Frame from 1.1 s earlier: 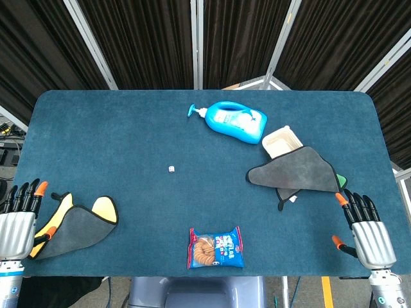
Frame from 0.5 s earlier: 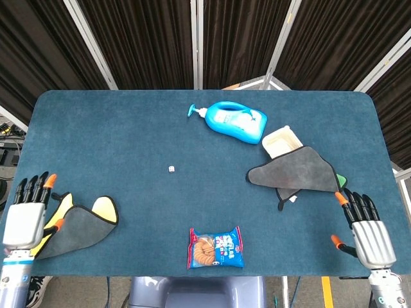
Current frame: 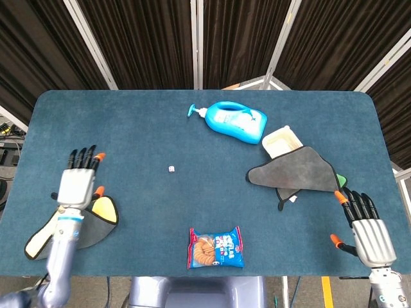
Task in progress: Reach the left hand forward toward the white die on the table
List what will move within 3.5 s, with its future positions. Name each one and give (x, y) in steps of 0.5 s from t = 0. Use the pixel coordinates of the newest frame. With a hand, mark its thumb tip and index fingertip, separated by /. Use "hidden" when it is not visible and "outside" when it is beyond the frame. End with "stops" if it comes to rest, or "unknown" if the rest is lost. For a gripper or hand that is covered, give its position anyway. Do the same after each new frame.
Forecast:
small white die: (171, 169) (171, 169) (171, 169) hidden hidden hidden (176, 174) (167, 184)
left robot hand: (102, 187)/(104, 154) (136, 177)/(139, 152) (160, 172)/(162, 152) (173, 171)/(175, 156) (174, 171)/(177, 157) (176, 171)/(180, 157) (172, 176)/(178, 163) (155, 189)/(164, 164)

